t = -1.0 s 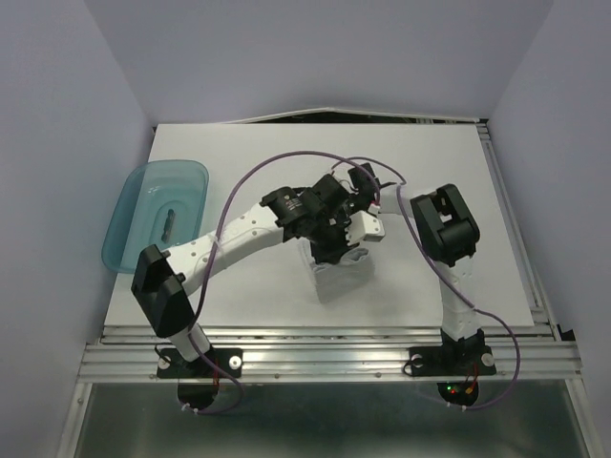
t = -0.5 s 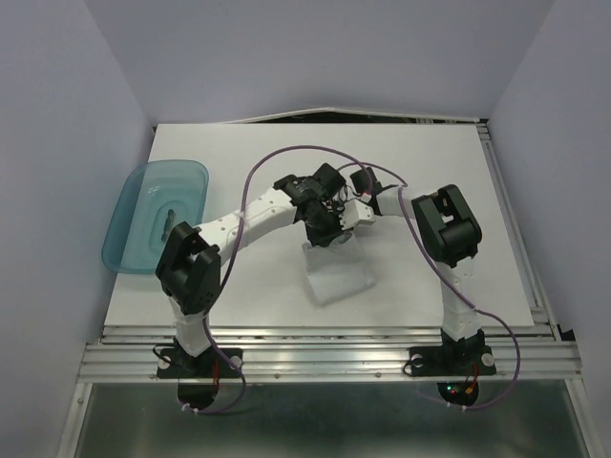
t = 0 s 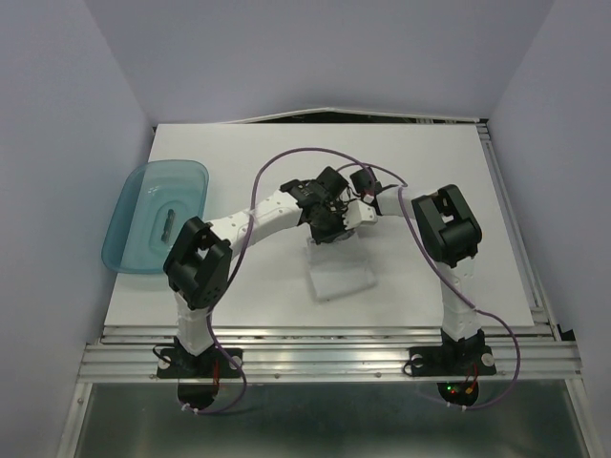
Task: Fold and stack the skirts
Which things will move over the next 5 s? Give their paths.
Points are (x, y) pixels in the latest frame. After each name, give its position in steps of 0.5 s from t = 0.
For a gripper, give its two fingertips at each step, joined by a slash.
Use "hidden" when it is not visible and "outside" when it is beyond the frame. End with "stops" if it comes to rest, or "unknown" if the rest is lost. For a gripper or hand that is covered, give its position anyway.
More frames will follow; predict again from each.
white folded skirt: (339, 266) (338, 263) (338, 263) (337, 262) (334, 259) (329, 256) (337, 243) (423, 185) (454, 159) stops
robot's left gripper: (331, 241)/(331, 241) (322, 223)/(326, 238) (304, 207)/(320, 229) (314, 251)/(327, 256) (303, 229)/(317, 231) (258, 163)/(286, 174) (246, 184)/(274, 196) (255, 196)/(280, 211) (260, 202)/(284, 215) (260, 202)/(284, 215) (253, 169)/(279, 182)
robot's right gripper: (317, 244)/(318, 244) (309, 212)/(322, 209) (337, 176)/(351, 173) (336, 251)/(347, 257) (338, 240)/(352, 242) (314, 257)/(327, 249) (329, 254)/(340, 249) (421, 191)/(432, 189) (446, 170)/(457, 170) (446, 165)/(465, 165) (454, 131)/(483, 131)

